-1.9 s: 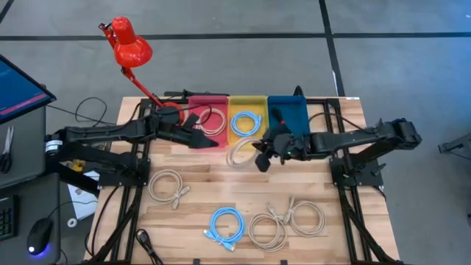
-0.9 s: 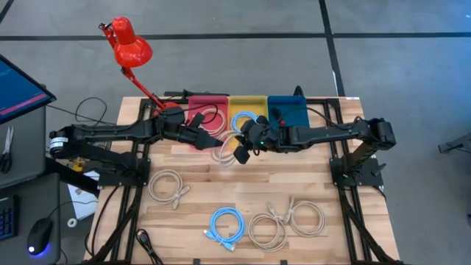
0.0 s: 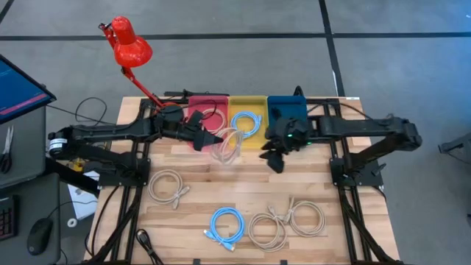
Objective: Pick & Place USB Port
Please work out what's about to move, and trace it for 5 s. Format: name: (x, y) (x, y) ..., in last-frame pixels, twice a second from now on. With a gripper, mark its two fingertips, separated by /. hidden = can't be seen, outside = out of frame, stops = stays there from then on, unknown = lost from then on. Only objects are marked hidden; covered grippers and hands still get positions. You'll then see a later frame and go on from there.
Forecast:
coiled beige cable: (227, 146) (220, 129) (208, 117) (207, 119) (206, 121) stops
robot's left gripper: (223, 140)/(223, 140) (211, 121)/(211, 121) (205, 119)/(206, 119) (206, 123)/(207, 123) (210, 124)/(213, 126) (219, 129)/(220, 131) (205, 142)/(205, 142) (200, 145)/(200, 145) (199, 146)/(199, 146) (184, 159)/(184, 159) (178, 165)/(178, 165)
robot's right gripper: (260, 156)/(262, 149) (292, 157)/(295, 151) (308, 158)/(311, 153) (308, 159)/(311, 155) (308, 159)/(311, 155) (307, 160)/(311, 155) (306, 156)/(309, 151) (313, 154)/(315, 151) (308, 164)/(308, 164) (306, 172)/(306, 172) (306, 172)/(306, 172)

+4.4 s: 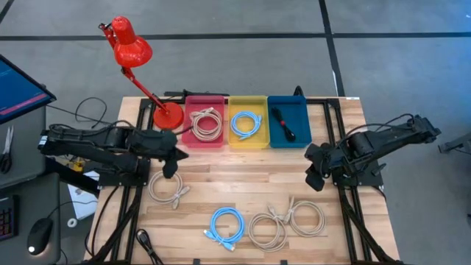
coiled beige cable: (167, 188) (167, 188) (167, 188) (167, 188) (167, 188) (166, 189) (164, 193) (162, 196) (163, 196) (178, 194) (203, 150)
robot's left gripper: (189, 156)/(189, 156) (178, 163)/(178, 163) (175, 167)/(174, 168) (174, 165)/(172, 173) (175, 166)/(172, 174) (179, 171)/(176, 178) (177, 176)/(174, 182) (174, 181)/(171, 188) (172, 182)/(169, 187) (178, 182)/(178, 183) (198, 141)/(198, 142)

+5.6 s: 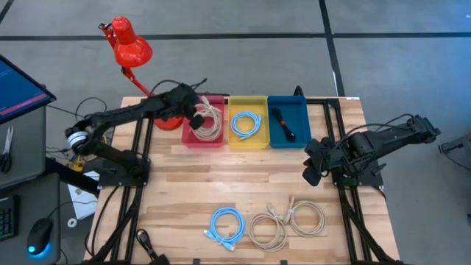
robot's left gripper: (195, 108)/(196, 109) (200, 114)/(202, 116) (196, 98)/(200, 102) (201, 104)/(202, 105) (209, 133)/(209, 134) (216, 167)/(216, 167) (220, 181)/(220, 181) (220, 207)/(220, 207) (220, 211)/(221, 213) (216, 208)/(220, 215) (216, 210)/(220, 216)
robot's right gripper: (304, 163)/(304, 163) (304, 163)/(304, 163) (304, 163)/(304, 163) (304, 164)/(304, 163) (292, 167)/(292, 167) (289, 164)/(289, 164) (293, 165)/(293, 165) stops

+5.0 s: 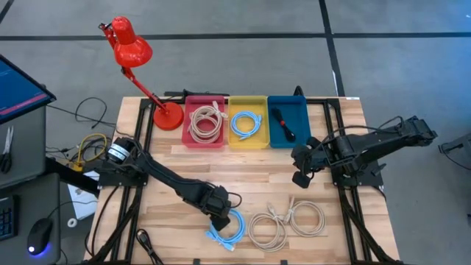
coiled blue cable: (227, 227) (228, 229) (233, 228) (239, 205) (241, 153) (242, 119) (244, 115) (245, 121) (246, 123) stops
robot's left gripper: (216, 210)/(220, 216) (215, 211)/(218, 214) (225, 215)/(226, 215) (230, 193)/(231, 193) (225, 138)/(225, 138) (224, 103)/(225, 103) (232, 104)/(232, 104) (237, 112)/(237, 112) (237, 113)/(239, 115) (241, 117)/(244, 119) (248, 124)/(248, 124)
robot's right gripper: (294, 164)/(294, 164) (294, 164)/(294, 164) (294, 164)/(294, 164) (294, 164)/(294, 164) (293, 164)/(293, 164) (293, 163)/(293, 163) (292, 163)/(292, 163) (292, 163)/(292, 163) (292, 163)/(292, 163) (292, 163)/(292, 163) (297, 175)/(297, 175)

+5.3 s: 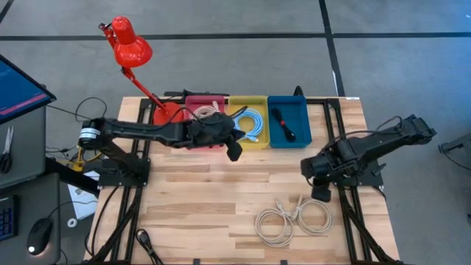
coiled beige cable: (313, 216) (313, 216) (313, 216) (313, 216) (313, 216) (313, 216) (300, 206) (281, 182) (262, 158) (255, 150) (251, 148)
robot's left gripper: (245, 133)/(245, 133) (245, 139)/(245, 139) (245, 139)/(245, 139) (245, 139)/(245, 139) (245, 139)/(245, 139) (245, 139)/(245, 139) (245, 139)/(247, 142) (246, 142)/(250, 146) (249, 147)/(252, 151) (248, 144)/(251, 148) (250, 148)/(251, 149)
robot's right gripper: (315, 187)/(315, 187) (319, 196)/(319, 191) (319, 199)/(322, 190) (319, 206)/(323, 197) (322, 208)/(324, 203) (321, 206)/(321, 206) (306, 191)/(306, 191) (284, 163)/(284, 163) (267, 144)/(267, 144) (262, 142)/(262, 142) (263, 141)/(263, 140)

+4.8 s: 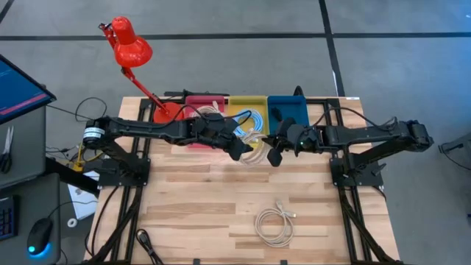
coiled beige cable: (252, 148) (240, 139) (224, 127) (210, 121) (205, 124) (203, 126) stops
robot's left gripper: (249, 146)/(252, 149) (246, 146)/(247, 147) (234, 130)/(235, 131) (210, 116)/(211, 117) (201, 125)/(202, 126) (197, 127)/(199, 128) (191, 119)/(195, 120) (185, 113)/(190, 114) (192, 135)/(192, 136) (191, 156)/(191, 156) (193, 181)/(193, 181)
robot's right gripper: (262, 139)/(262, 139) (267, 154)/(268, 151) (289, 170)/(290, 167) (297, 178)/(298, 175) (297, 177)/(298, 174) (297, 176)/(298, 173) (297, 176)/(298, 173) (297, 176)/(298, 173) (291, 177)/(292, 174) (287, 178)/(288, 174) (285, 175)/(286, 172)

